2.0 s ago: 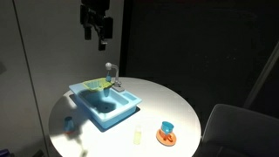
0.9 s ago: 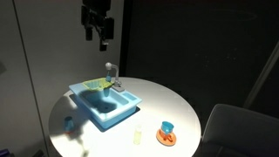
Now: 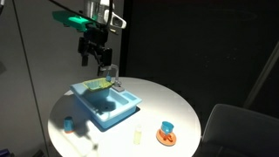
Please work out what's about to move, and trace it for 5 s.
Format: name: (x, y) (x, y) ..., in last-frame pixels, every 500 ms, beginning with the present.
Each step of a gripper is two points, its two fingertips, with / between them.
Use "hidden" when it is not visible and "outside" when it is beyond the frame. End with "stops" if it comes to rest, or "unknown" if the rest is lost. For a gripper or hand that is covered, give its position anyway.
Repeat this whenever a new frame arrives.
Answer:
blue tumbler with orange rim: (69, 125) (69, 125) (69, 125) (69, 125) (69, 125) (69, 125) (69, 125) (69, 125) (71, 126) (74, 125) (83, 118)
gripper: (99, 76)/(85, 67) (88, 89)/(73, 80) (87, 105)/(73, 97) (82, 120)/(67, 113) (78, 120)/(62, 114) (74, 121)/(57, 115) (74, 126)/(56, 121) (80, 126)/(63, 121) (77, 128)/(66, 125) (77, 127)/(70, 124) (86, 118)/(79, 115)

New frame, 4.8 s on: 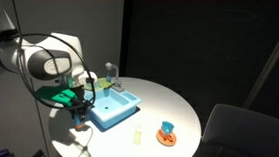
blue tumbler with orange rim: (78, 120) (89, 115) (99, 112) (108, 114) (111, 125) (115, 132) (118, 136) (120, 138) (120, 141) stops
gripper: (82, 121)/(75, 119) (92, 116)/(86, 112) (99, 114)/(94, 109) (109, 116)/(105, 110) (112, 128)/(108, 121) (115, 134)/(112, 126) (119, 139)/(116, 131) (123, 140)/(119, 133) (120, 142)/(116, 134) (120, 147)/(116, 139) (121, 148)/(116, 137)

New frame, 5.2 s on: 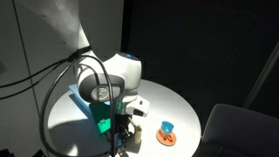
gripper: (123, 149)/(116, 134) (128, 137)/(119, 121) (131, 119)/(120, 105) (136, 108)/(119, 96) (149, 102)/(125, 94) (154, 100)/(129, 95) (154, 100)/(129, 95) (154, 104)/(130, 100) (154, 114)/(131, 111) (150, 122)/(129, 120) (151, 124)/(131, 122)

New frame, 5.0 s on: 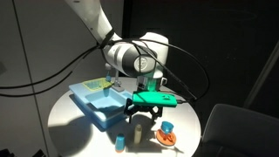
pale yellow soap bottle: (138, 135) (138, 135) (138, 135) (146, 131) (148, 130) stops
gripper: (151, 124)/(131, 122) (151, 123)/(132, 122) (150, 128)/(136, 127) (146, 131)/(144, 131) (144, 127)/(143, 127) (144, 119)/(144, 119) (149, 119)/(139, 118) (153, 117)/(134, 112) (152, 118)/(136, 109) (155, 126)/(139, 116) (158, 131)/(143, 120)

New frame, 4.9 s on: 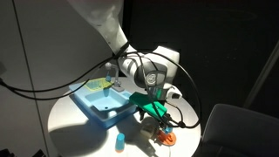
pale yellow soap bottle: (149, 130) (149, 130) (149, 130) (149, 130) (149, 130) (149, 130) (149, 130) (148, 129) (147, 128) (148, 123) (148, 113)
gripper: (157, 132)/(142, 120) (161, 130)/(146, 120) (158, 134)/(144, 124) (157, 137)/(142, 126) (153, 137)/(139, 127) (153, 133)/(138, 124) (153, 134)/(138, 125) (152, 136)/(139, 127) (151, 136)/(141, 129) (151, 130)/(141, 124) (152, 118)/(141, 113)

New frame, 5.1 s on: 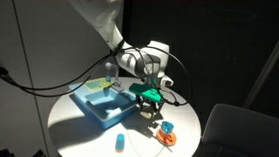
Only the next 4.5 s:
pale yellow soap bottle: (148, 112) (142, 107) (137, 105) (133, 99) (126, 100) (120, 104) (114, 109) (109, 112) stops
gripper: (152, 117)/(141, 112) (147, 111)/(136, 107) (141, 110)/(129, 107) (139, 103)/(127, 100) (131, 103)/(119, 100) (120, 103)/(108, 100) (119, 102)/(102, 99) (124, 102)/(107, 98) (131, 97)/(114, 91) (134, 94)/(122, 88)

